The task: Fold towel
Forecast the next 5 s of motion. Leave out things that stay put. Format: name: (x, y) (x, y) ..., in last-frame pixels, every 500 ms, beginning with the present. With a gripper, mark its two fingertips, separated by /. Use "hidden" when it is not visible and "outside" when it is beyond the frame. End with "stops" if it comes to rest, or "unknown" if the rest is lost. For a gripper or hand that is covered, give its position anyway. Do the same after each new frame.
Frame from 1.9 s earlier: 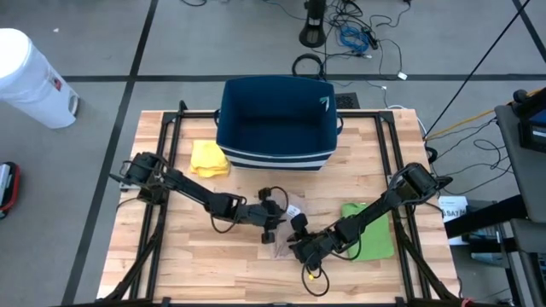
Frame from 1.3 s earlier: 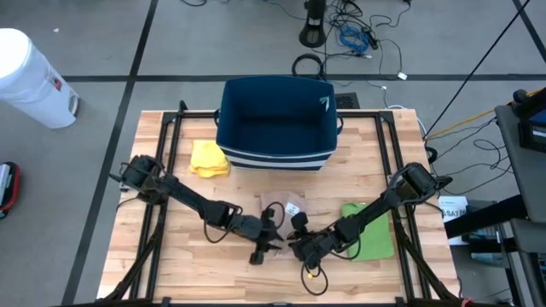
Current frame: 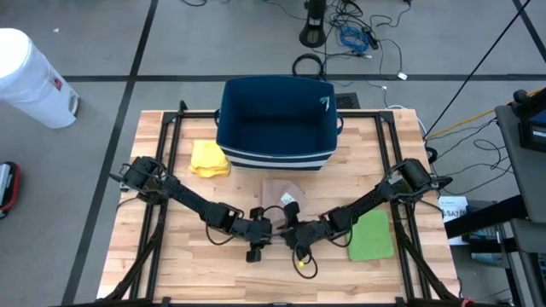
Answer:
robot's left gripper: (272, 237)/(272, 245) (271, 235)/(271, 243) (265, 237)/(265, 245) (259, 236)/(258, 243) (271, 238)/(270, 246) stops
robot's right gripper: (277, 232)/(276, 228) (284, 228)/(283, 224) (285, 237)/(283, 232) (280, 256)/(278, 251) (292, 232)/(290, 228) (293, 220)/(291, 215) (293, 221)/(291, 212) (292, 210)/(292, 210) (274, 186)/(274, 186) (291, 188)/(289, 180) (295, 201)/(292, 193)

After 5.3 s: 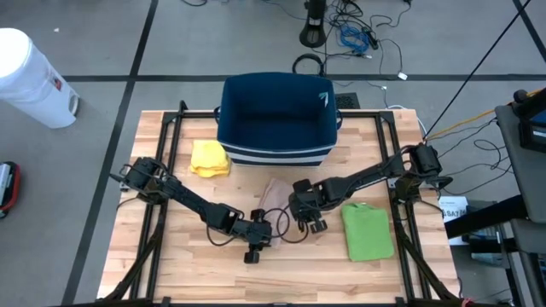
pink towel: (276, 211) (276, 211) (276, 211) (276, 211) (276, 211) (275, 213) (274, 213) (274, 214) (274, 215) (273, 216) (276, 223)
robot's left gripper: (270, 240)/(269, 247) (270, 240)/(269, 247) (270, 240)/(269, 247) (270, 239)/(269, 247) (270, 240)/(269, 247) (270, 240)/(269, 248) (270, 241)/(269, 249) (270, 241)/(269, 249) (270, 242)/(269, 249) (267, 241)/(266, 250) (256, 234)/(256, 242)
robot's right gripper: (302, 214)/(300, 207) (304, 212)/(303, 210) (290, 198)/(290, 198) (285, 178)/(285, 178) (282, 179)/(280, 172) (282, 198)/(280, 192) (289, 213)/(287, 207) (276, 194)/(276, 188) (278, 195)/(277, 190) (288, 201)/(286, 195) (296, 218)/(295, 212)

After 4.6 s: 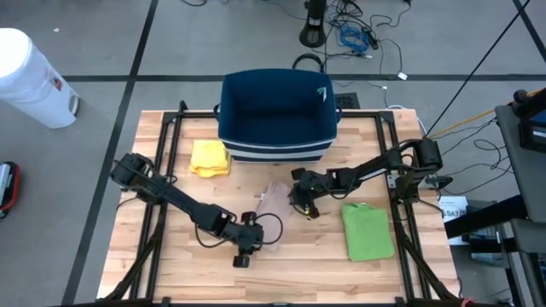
pink towel: (273, 216) (277, 225) (283, 232) (284, 231) (282, 234) (285, 238) stops
robot's left gripper: (261, 242)/(260, 250) (256, 233)/(255, 240) (249, 230)/(247, 238) (255, 233)/(252, 241) (254, 232)/(253, 240) (259, 231)/(257, 239) (237, 190)/(238, 197) (248, 187)/(249, 194) (247, 182)/(249, 191) (237, 165)/(243, 177) (239, 159)/(245, 170)
robot's right gripper: (290, 202)/(288, 196) (298, 227)/(296, 221) (311, 249)/(308, 243) (302, 233)/(299, 226) (302, 230)/(300, 224) (306, 241)/(304, 235) (304, 239)/(302, 231) (306, 242)/(304, 235) (306, 242)/(304, 235) (308, 245)/(305, 238) (309, 248)/(306, 240)

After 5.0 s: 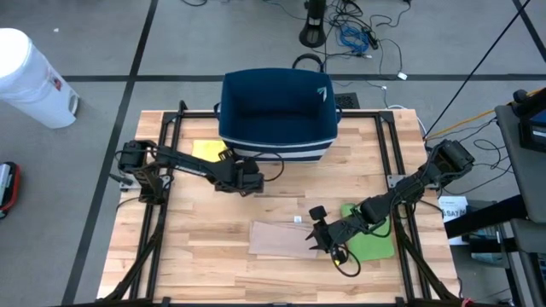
yellow towel: (210, 159) (210, 159) (210, 159) (211, 159) (212, 160) (214, 175) (236, 196) (260, 209) (278, 218) (279, 225) (282, 228)
robot's left gripper: (239, 159)/(245, 170) (245, 168)/(249, 181) (221, 163)/(227, 176) (223, 165)/(227, 177) (224, 169)/(226, 176) (228, 186)/(228, 186) (240, 201)/(240, 201) (259, 215)/(259, 215) (276, 223)/(276, 223) (286, 236)/(286, 236) (294, 243)/(293, 246)
robot's right gripper: (309, 248)/(306, 240) (309, 248)/(306, 240) (308, 247)/(305, 240) (308, 246)/(305, 238) (308, 246)/(305, 238) (308, 246)/(305, 239) (308, 248)/(305, 240) (308, 248)/(305, 240) (320, 247)/(318, 239) (332, 236)/(330, 228) (345, 235)/(343, 227)

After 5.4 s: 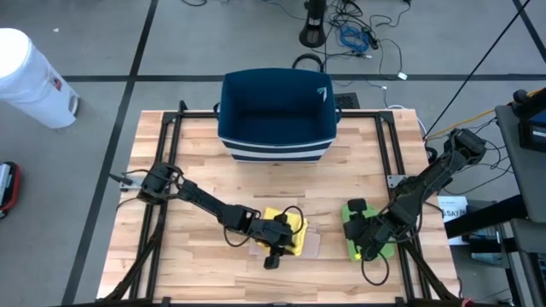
green towel: (368, 231) (368, 231) (367, 231) (366, 232) (365, 232) (352, 234) (341, 230) (340, 229) (339, 229) (338, 229) (333, 226)
robot's left gripper: (294, 248)/(293, 255) (294, 259)/(289, 271) (295, 251)/(292, 264) (296, 250)/(292, 262) (296, 250)/(292, 262) (305, 250)/(301, 264) (307, 233)/(305, 247) (315, 222)/(312, 239) (322, 216)/(320, 234) (322, 218)/(319, 236) (321, 217)/(320, 225)
robot's right gripper: (347, 236)/(345, 228) (349, 238)/(347, 230) (361, 252)/(359, 244) (359, 260)/(354, 244) (355, 254)/(354, 249) (341, 250)/(341, 249) (343, 238)/(343, 238) (342, 237)/(342, 236) (341, 236)/(341, 236) (338, 235)/(338, 235) (337, 234)/(337, 234)

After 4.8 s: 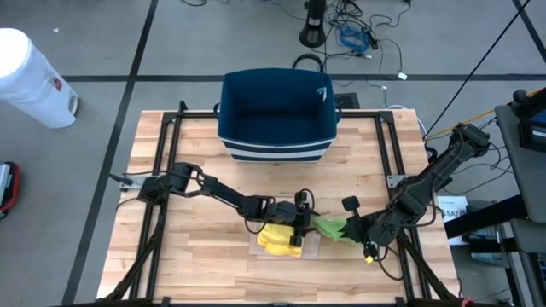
green towel: (336, 229) (328, 220) (319, 211) (307, 207) (296, 207) (290, 212) (287, 219) (287, 225) stops
robot's left gripper: (320, 216)/(318, 230) (322, 219)/(322, 220) (309, 199)/(309, 199) (287, 204)/(287, 204) (274, 196)/(274, 196) (268, 209)/(268, 209) (265, 227)/(265, 227) (268, 239)/(268, 240) (266, 241)/(265, 242) (268, 241)/(267, 242) (271, 239)/(267, 246)
robot's right gripper: (337, 234)/(337, 234) (337, 234)/(337, 234) (334, 223)/(334, 222) (325, 217)/(325, 216) (313, 210)/(313, 210) (308, 219)/(307, 219) (306, 234)/(305, 233) (308, 241)/(307, 240) (316, 251)/(308, 241) (314, 263)/(303, 251) (305, 264)/(295, 251)

